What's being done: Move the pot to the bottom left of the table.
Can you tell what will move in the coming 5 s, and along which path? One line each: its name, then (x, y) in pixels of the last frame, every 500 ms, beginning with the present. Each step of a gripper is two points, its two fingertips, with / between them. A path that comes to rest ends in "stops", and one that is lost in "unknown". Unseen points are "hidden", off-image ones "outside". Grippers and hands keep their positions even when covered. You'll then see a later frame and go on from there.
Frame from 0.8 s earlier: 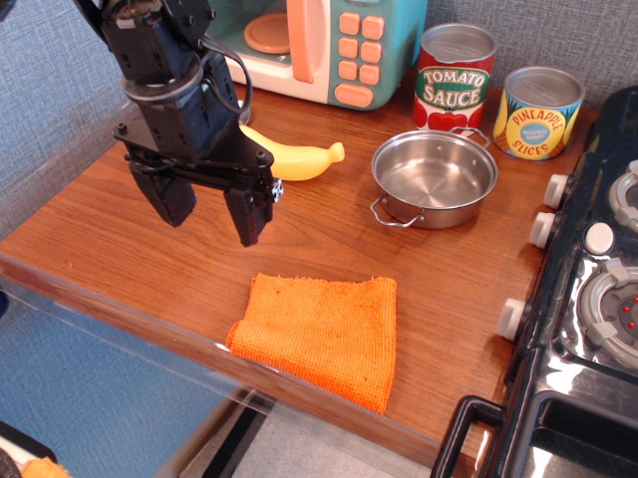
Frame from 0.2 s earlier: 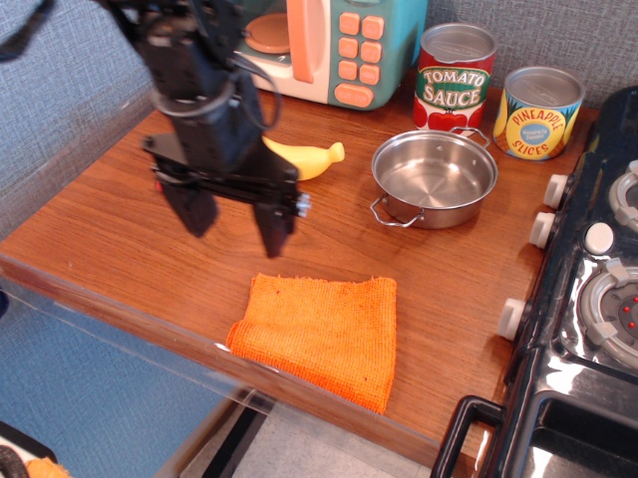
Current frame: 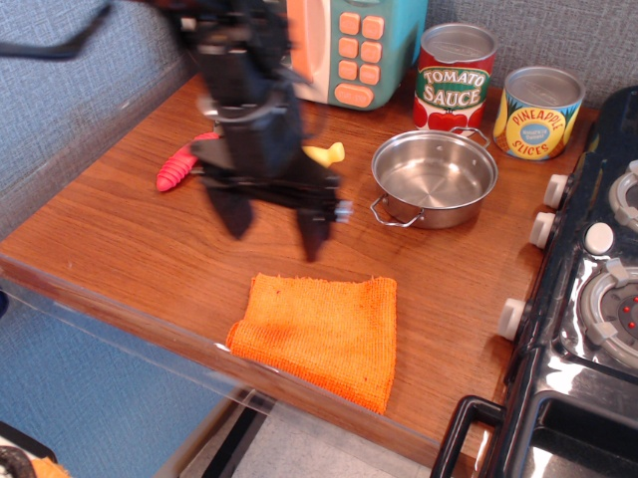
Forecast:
small steel pot: (434, 178) (434, 178) (434, 178) (437, 177) (437, 177) (401, 172) (350, 163) (275, 170) (159, 224) (123, 241) (119, 238)
black robot gripper: (237, 237)/(312, 259) (365, 188)/(437, 211) (440, 182)/(507, 204) (448, 204)/(499, 222) (465, 206)/(491, 219) (445, 198)/(460, 206) (402, 179)/(416, 186) (335, 179)/(348, 184) (217, 234)/(229, 240) (173, 252)/(185, 259) (162, 248)/(186, 255)

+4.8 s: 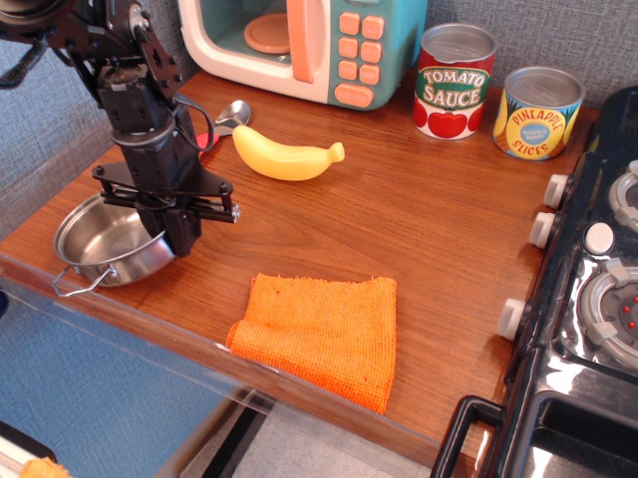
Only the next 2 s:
black robot gripper: (169, 249)/(182, 256) (151, 246)/(191, 253) (141, 239)/(200, 250) (147, 228)/(212, 250) (158, 232)/(220, 258)

